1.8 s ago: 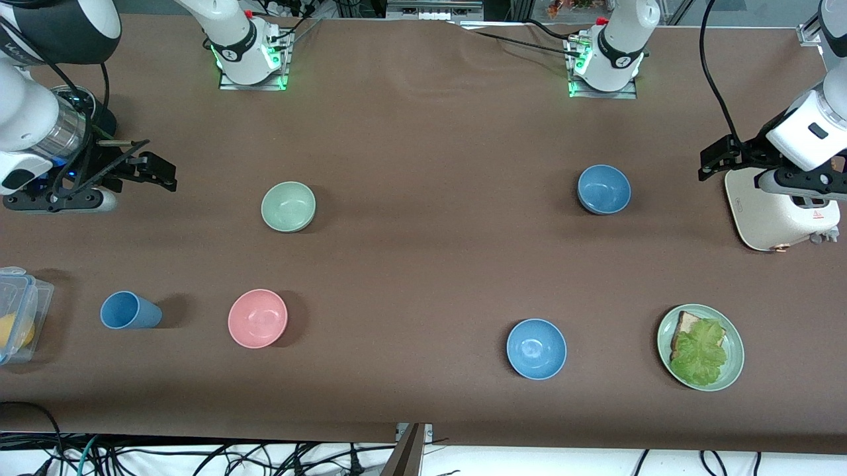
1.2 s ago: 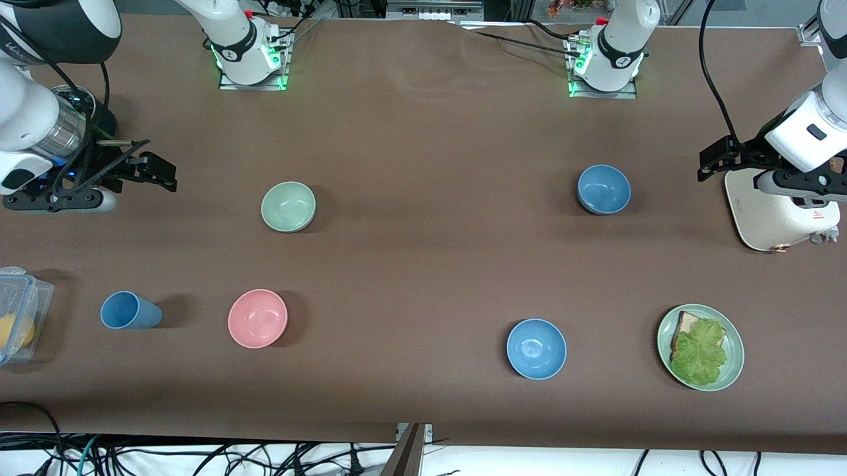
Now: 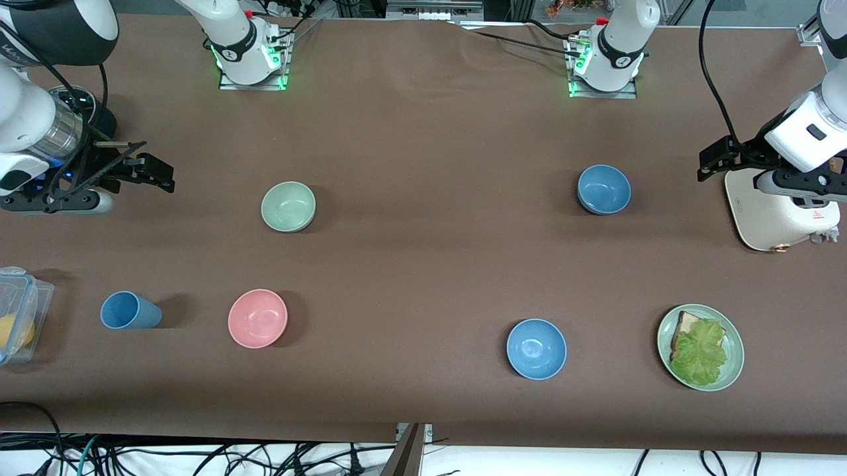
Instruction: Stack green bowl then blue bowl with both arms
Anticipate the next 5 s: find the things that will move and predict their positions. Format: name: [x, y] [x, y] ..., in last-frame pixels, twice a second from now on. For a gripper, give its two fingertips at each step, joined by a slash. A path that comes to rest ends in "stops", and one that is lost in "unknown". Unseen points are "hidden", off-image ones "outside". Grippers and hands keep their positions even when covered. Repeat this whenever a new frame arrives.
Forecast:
green bowl: [288, 206] [288, 206] [288, 206] [288, 206] [288, 206] [288, 206] [288, 206] [287, 206] [299, 208] [345, 213] [429, 215]
robot's right gripper: [121, 189]/[171, 188] [120, 189]/[170, 188] [120, 189]/[170, 188] [122, 190]/[171, 189] [153, 204]/[198, 203] [218, 231]/[256, 229] [236, 208]/[270, 206] [242, 201]/[272, 200] [262, 202]/[266, 203] [314, 211]/[315, 211] [418, 208]/[419, 208]

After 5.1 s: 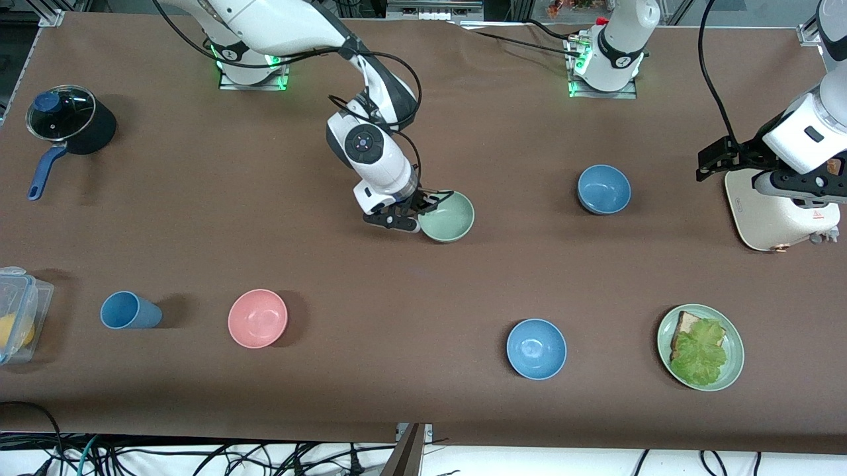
blue bowl: [603, 189] [603, 189] [603, 189] [603, 189] [603, 189] [603, 189] [605, 190] [611, 192] [591, 199] [533, 206] [475, 213]
robot's left gripper: [699, 176]/[750, 182] [699, 176]/[749, 182] [679, 166]/[724, 172] [649, 185]/[687, 194] [617, 193]/[650, 203] [610, 196]/[637, 206] [620, 201]/[624, 203] [628, 202]/[630, 203] [614, 216]/[616, 217] [521, 219]/[523, 219] [481, 229]/[483, 230]
robot's right gripper: [421, 210]/[423, 210] [416, 214]/[426, 216] [319, 229]/[356, 240] [210, 224]/[254, 228] [165, 179]/[211, 180] [132, 174]/[178, 176] [127, 174]/[175, 175] [120, 175]/[170, 174] stops

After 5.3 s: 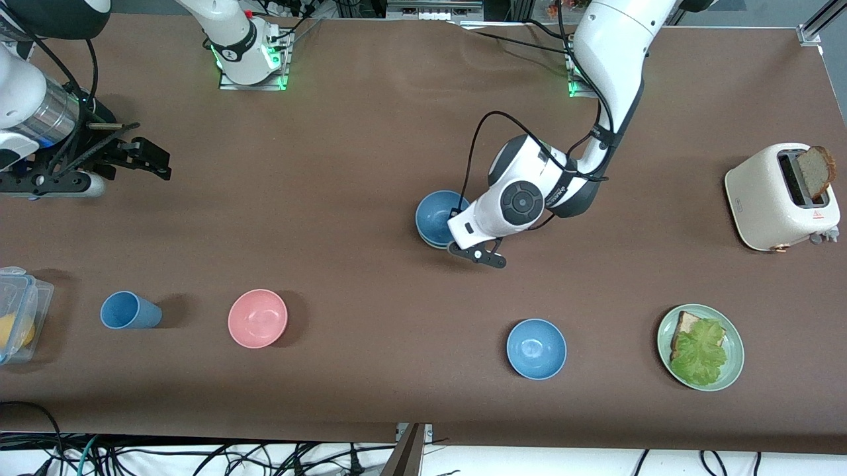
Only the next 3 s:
robot's left gripper: [467, 225]/[469, 226] [461, 223]/[471, 226] [485, 221]/[521, 230] [597, 214]/[641, 218] [672, 188]/[722, 192] [687, 171]/[736, 174] [687, 173]/[736, 176]

